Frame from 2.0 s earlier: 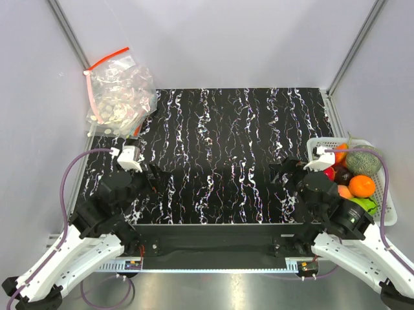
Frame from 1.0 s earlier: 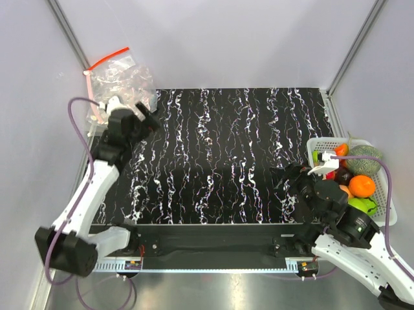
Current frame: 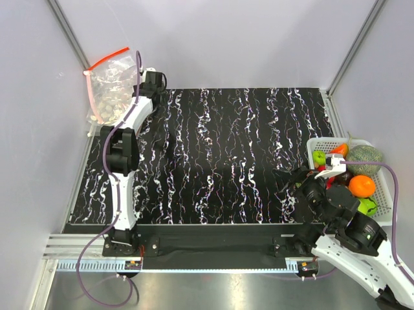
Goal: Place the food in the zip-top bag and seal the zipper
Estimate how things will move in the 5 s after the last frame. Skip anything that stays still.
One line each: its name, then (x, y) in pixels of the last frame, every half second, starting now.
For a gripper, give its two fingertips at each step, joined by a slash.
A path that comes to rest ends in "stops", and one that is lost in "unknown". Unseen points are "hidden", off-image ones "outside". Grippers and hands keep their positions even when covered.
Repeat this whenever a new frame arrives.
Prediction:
clear zip-top bag with pink zipper: (119, 97) (117, 96) (143, 99) (193, 128) (215, 168) (215, 168) (215, 169) (216, 168) (220, 166) stops
robot's left gripper: (143, 106)/(158, 103) (143, 104)/(143, 104) (142, 86)/(142, 86) (203, 137)/(203, 137) (214, 174)/(234, 184) (173, 160)/(195, 161) (164, 156)/(182, 149) (178, 159)/(189, 154) (189, 170)/(191, 169) (200, 180)/(209, 181) (174, 167)/(188, 165)
robot's right gripper: (274, 169)/(293, 170) (273, 169)/(292, 170) (269, 170)/(289, 170) (273, 166)/(293, 167) (270, 167)/(290, 170) (249, 169)/(269, 171) (241, 171)/(257, 174) (242, 180)/(252, 183) (247, 175)/(252, 176) (231, 139)/(248, 141) (214, 163)/(227, 157)

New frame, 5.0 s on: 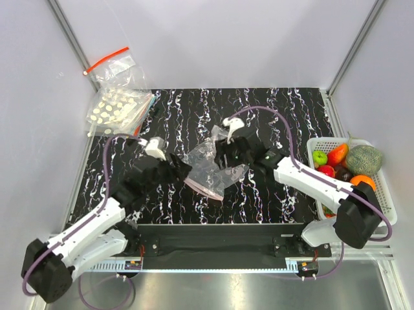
clear zip-top bag with pink zipper: (218, 163) (218, 163) (218, 160) (219, 158) (214, 156) (212, 156) (208, 154) (182, 150) (191, 162) (201, 165) (203, 166)
robot's left gripper: (177, 169)/(191, 167) (158, 163)/(170, 157) (158, 165)/(169, 160) (156, 165)/(167, 160) (169, 166)/(180, 165) (175, 162)/(188, 161) (184, 160)/(184, 160) (167, 134)/(167, 134) (193, 161)/(193, 161) (205, 163)/(205, 163) (211, 163)/(211, 163)
robot's right gripper: (216, 160)/(229, 155) (201, 187)/(211, 176) (197, 188)/(205, 176) (206, 178)/(206, 178) (201, 161)/(201, 161) (198, 163)/(198, 163) (198, 162)/(198, 162) (188, 155)/(188, 155) (212, 173)/(212, 173) (220, 172)/(233, 173) (220, 167)/(223, 168)

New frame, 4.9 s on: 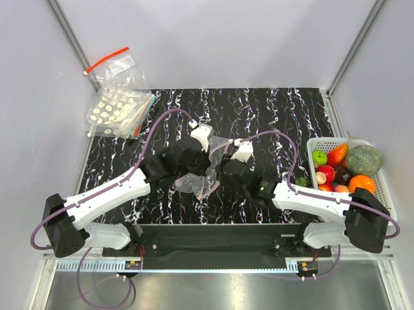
clear zip-top bag with pink zipper: (202, 166) (208, 169) (215, 167) (217, 158) (221, 161) (225, 162) (226, 163) (226, 163) (228, 163) (230, 160) (231, 161)
robot's left gripper: (210, 163)/(210, 163) (210, 159)/(210, 159) (218, 158)/(218, 158) (223, 152)/(223, 152) (227, 155)/(227, 155) (230, 157)/(230, 157) (232, 159)/(232, 159) (232, 159)/(232, 159) (233, 159)/(233, 159) stops
robot's right gripper: (218, 167)/(223, 167) (238, 179)/(239, 179) (241, 172)/(257, 176) (284, 158)/(303, 171) (333, 160)/(348, 181) (351, 166)/(362, 189) (351, 168)/(361, 190) (351, 172)/(360, 194) (352, 148)/(363, 170) (346, 121)/(362, 138) (339, 128)/(360, 138)

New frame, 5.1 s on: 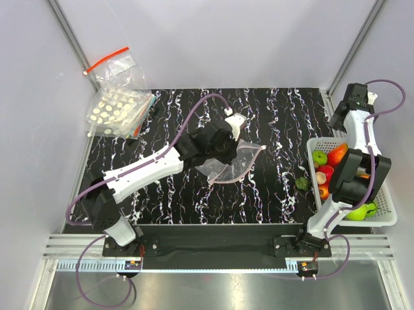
clear zip-top bag with pink zipper: (231, 161) (230, 160) (229, 160) (229, 161) (228, 160) (235, 153) (244, 144) (243, 150) (244, 155) (241, 157) (241, 162)
green netted melon: hidden (364, 161) (364, 161) (363, 160) (359, 152) (339, 140) (312, 130) (290, 140) (282, 150) (278, 158) (277, 168)
robot's left gripper: (236, 156)/(236, 156) (235, 154)/(235, 154) (233, 154)/(233, 154) (233, 155)/(233, 155) (232, 155)/(232, 155) (233, 152)/(233, 152) (245, 137)/(245, 137) (254, 145)/(254, 145) (262, 148)/(262, 148) (261, 147)/(261, 147) (266, 152)/(266, 152)
robot's right gripper: (339, 130)/(359, 138) (349, 133)/(349, 133) (340, 125)/(359, 133) (336, 136)/(351, 142) (350, 135)/(350, 135) (330, 115)/(330, 115) (312, 106)/(312, 106) (293, 120)/(293, 120) (283, 128)/(283, 128) (281, 137)/(281, 137) (280, 140)/(280, 140)

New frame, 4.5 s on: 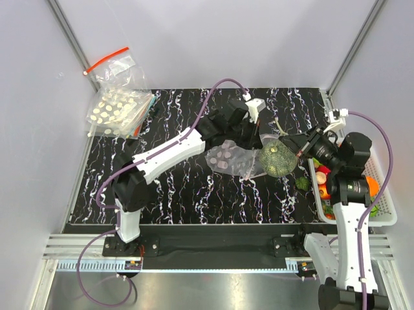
clear zip-top bag with pink zipper: (241, 157) (241, 162) (242, 166) (249, 165) (247, 171) (261, 167) (276, 170) (258, 177) (268, 165) (284, 180) (292, 184)
green netted melon: (278, 158) (277, 168) (277, 178) (280, 185) (287, 172) (298, 151) (314, 161) (299, 173) (310, 168) (324, 178) (336, 186)
robot's left gripper: (262, 147)/(262, 147) (266, 152)/(266, 152) (267, 156)/(267, 156) (265, 169)/(265, 169) (269, 167)/(269, 167) (284, 152)/(284, 152) (293, 151)/(293, 151) (280, 159)/(280, 159) (298, 156)/(298, 156) (307, 164)/(307, 164) (321, 170)/(321, 170)
robot's right gripper: (281, 137)/(281, 137) (281, 141)/(281, 141) (279, 162)/(279, 162) (279, 164)/(279, 164) (286, 150)/(286, 150) (303, 127)/(303, 127) (303, 134)/(303, 134) (289, 148)/(289, 148) (301, 140)/(301, 140) (306, 152)/(306, 152) (319, 157)/(319, 157)

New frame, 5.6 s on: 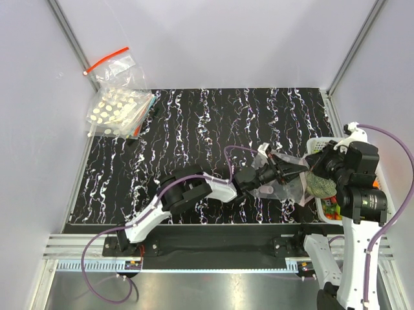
clear zip-top bag with pink zipper: (280, 177) (272, 171) (272, 172) (272, 172) (272, 172) (271, 173) (267, 174) (264, 175) (258, 174) stops
green netted melon: (323, 181) (311, 179) (310, 181) (311, 181) (311, 181) (307, 183) (300, 186) (293, 190) (287, 189) stops
robot's left gripper: (306, 167)/(306, 167) (298, 163)/(298, 163) (299, 165)/(299, 165) (299, 166)/(299, 166) (300, 166)/(300, 166) (299, 167)/(299, 167) (302, 171)/(302, 171) (298, 175)/(298, 175) (286, 180)/(286, 180) (278, 178)/(278, 178) (278, 179)/(278, 179)
robot's right gripper: (308, 157)/(308, 157) (299, 155)/(299, 155) (297, 152)/(313, 161) (319, 167)/(337, 180) (328, 185)/(328, 185) (320, 185)/(320, 185) (308, 181)/(308, 181) (301, 184)/(301, 184) (289, 176)/(289, 176) (286, 173)/(286, 173) (302, 177)/(302, 177)

